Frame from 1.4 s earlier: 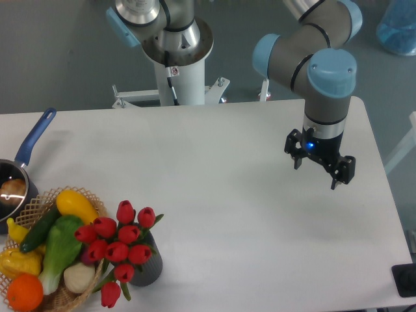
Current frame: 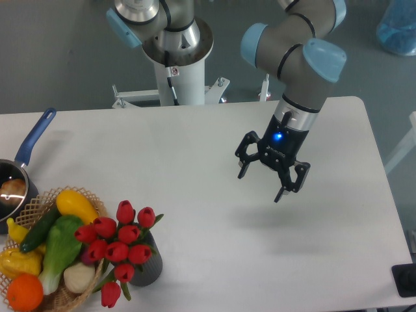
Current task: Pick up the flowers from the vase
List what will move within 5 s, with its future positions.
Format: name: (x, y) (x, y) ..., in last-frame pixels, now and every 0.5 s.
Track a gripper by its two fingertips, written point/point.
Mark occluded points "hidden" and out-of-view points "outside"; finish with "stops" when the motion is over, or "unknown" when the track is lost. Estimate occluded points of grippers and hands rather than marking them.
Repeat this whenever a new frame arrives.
red tulip bouquet: (121, 250) (121, 250) (121, 250) (121, 250) (121, 250) (119, 251) (120, 254) (127, 250) (137, 240) (151, 229) (173, 209)
gripper: (276, 199)/(242, 178) (244, 207)/(210, 181) (198, 222)/(169, 190) (174, 237)/(148, 202) (159, 251)/(134, 215) (144, 255)/(122, 221) (130, 241)/(129, 240) (138, 237)/(138, 237) (144, 223)/(144, 223) (154, 216)/(154, 216) (166, 203)/(166, 203)

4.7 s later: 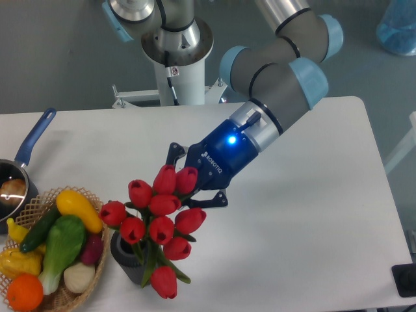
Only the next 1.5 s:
red tulip bouquet: (157, 224) (185, 197) (227, 190) (276, 215)
gripper: (157, 214)/(157, 214) (177, 190)/(177, 190) (212, 187)/(212, 187) (267, 201)/(267, 201)

